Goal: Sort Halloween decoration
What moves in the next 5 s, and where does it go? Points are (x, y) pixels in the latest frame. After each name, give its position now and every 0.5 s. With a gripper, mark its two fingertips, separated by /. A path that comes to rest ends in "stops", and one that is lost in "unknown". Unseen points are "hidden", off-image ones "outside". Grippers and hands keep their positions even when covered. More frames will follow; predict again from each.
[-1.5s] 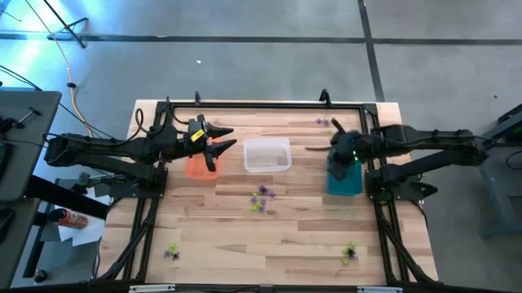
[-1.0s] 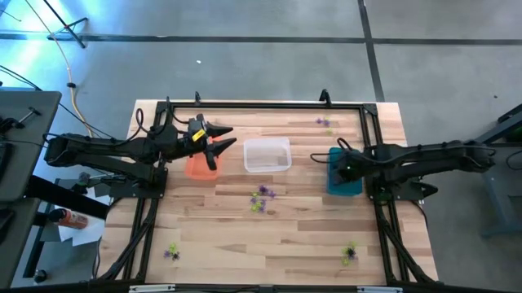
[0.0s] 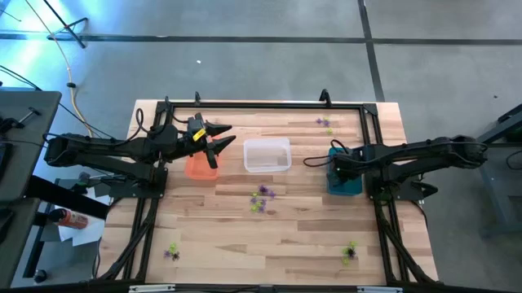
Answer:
black toy spider: (175, 256) (175, 256) (175, 256) (175, 256) (175, 256) hidden hidden hidden hidden (232, 167) (244, 146)
robot's left gripper: (232, 127)/(236, 136) (232, 128)/(236, 136) (234, 132)/(237, 141) (232, 143)/(234, 152) (193, 227)/(187, 237) (177, 256)/(169, 265) (179, 250)/(173, 259) (179, 254)/(174, 260) (185, 257)/(185, 257) (218, 195)/(218, 195) (249, 131)/(249, 131)
robot's right gripper: (338, 177)/(344, 174) (332, 154)/(339, 149) (294, 143)/(296, 135) (293, 141)/(296, 133) (295, 136)/(298, 128) (296, 137)/(300, 130) (297, 138)/(300, 130) (297, 138)/(300, 131) (298, 140)/(302, 132) (298, 143)/(301, 135) (289, 135)/(291, 126)

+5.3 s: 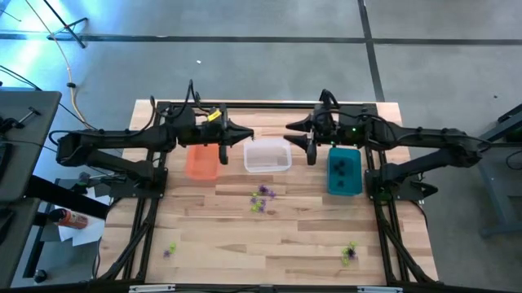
robot's left gripper: (254, 132)/(254, 132) (255, 125)/(255, 125) (255, 122)/(255, 123) (255, 123)/(255, 123) (249, 118)/(251, 123) (226, 122)/(230, 132) (223, 122)/(227, 130) stops
robot's right gripper: (284, 136)/(286, 127) (261, 134)/(265, 125) (251, 134)/(256, 125) (252, 130)/(253, 127) (259, 126)/(260, 126) (323, 126)/(323, 126) (347, 167)/(347, 167) (342, 171)/(342, 171) (345, 171)/(345, 171) (344, 170)/(345, 170) (339, 167)/(347, 167)

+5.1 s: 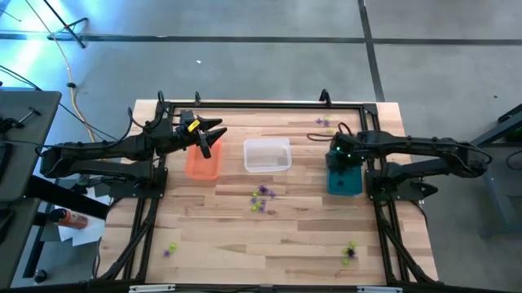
black toy spider: (351, 252) (351, 252) (351, 252) (351, 252) hidden hidden hidden hidden hidden hidden (266, 149)
robot's left gripper: (223, 121)/(227, 128) (224, 123)/(228, 131) (228, 131)/(228, 139) stops
robot's right gripper: (337, 163)/(345, 163) (321, 122)/(326, 118) (304, 136)/(306, 129) (319, 191)/(322, 188) (355, 253)/(361, 249) (349, 255)/(356, 251) (350, 254)/(355, 251) (352, 250)/(352, 250) (348, 246)/(348, 246) (284, 187)/(284, 187) (268, 147)/(268, 147)

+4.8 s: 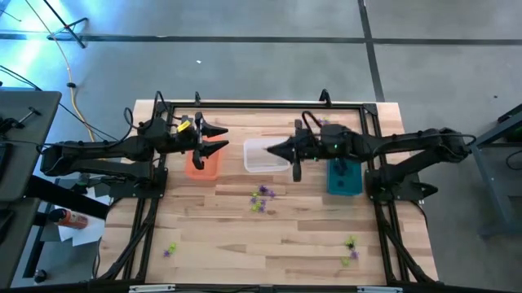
black toy spider: (266, 149) hidden hidden hidden hidden hidden hidden (342, 176) stops
robot's right gripper: (268, 150)/(268, 150) (269, 147)/(269, 147) (337, 170)/(337, 170) (348, 184)/(348, 184) (346, 178)/(346, 178) (343, 179)/(349, 175) (319, 148)/(324, 144) (288, 144)/(290, 135) (282, 151)/(284, 143) (265, 184)/(267, 175) (263, 193)/(263, 185)

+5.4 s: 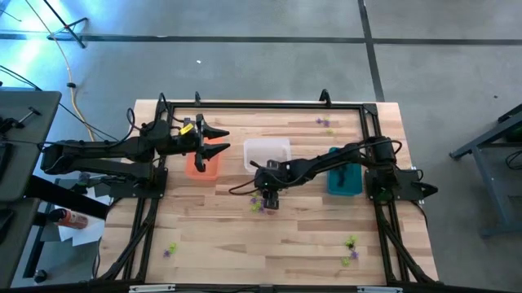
black toy spider: hidden hidden hidden hidden (292, 150) (300, 155) hidden hidden hidden hidden (338, 167)
robot's left gripper: (230, 134)/(230, 144) (230, 134)/(230, 144) (230, 135)/(230, 145) (230, 135)/(230, 145) (240, 140)/(241, 151) stops
robot's right gripper: (262, 193)/(263, 185) (263, 190)/(263, 187) (265, 179)/(265, 179) (294, 162)/(294, 162) (294, 151)/(294, 151) (297, 154)/(297, 154) (348, 173)/(348, 173) (347, 172)/(347, 172) (343, 172)/(343, 172) (342, 171)/(346, 169) (321, 148)/(327, 144)

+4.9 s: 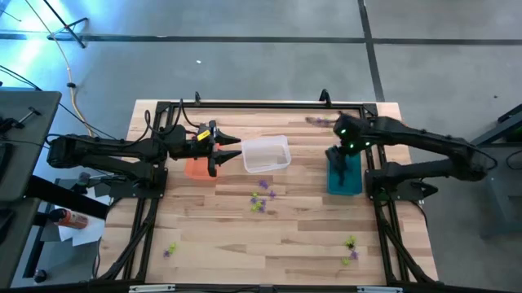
green toy spider: (173, 247) (173, 247) (173, 247) (173, 247) hidden hidden hidden hidden hidden (243, 145) (245, 148)
robot's left gripper: (241, 142)/(242, 151) (241, 141)/(241, 151) (241, 146)/(240, 156) (189, 212)/(188, 220) (174, 236)/(176, 242) (169, 238)/(173, 245) (172, 240)/(175, 246) (180, 238)/(180, 238) (218, 165)/(218, 165) (247, 145)/(247, 145) (245, 145)/(245, 145)
robot's right gripper: (329, 156)/(336, 153) (303, 144)/(303, 135) (297, 147)/(298, 138) (297, 147)/(298, 138) (298, 149)/(299, 140) (299, 148)/(301, 140) (299, 148)/(301, 139) (299, 148)/(301, 139) (297, 144)/(298, 136) (290, 141)/(291, 131) (290, 141)/(290, 131)

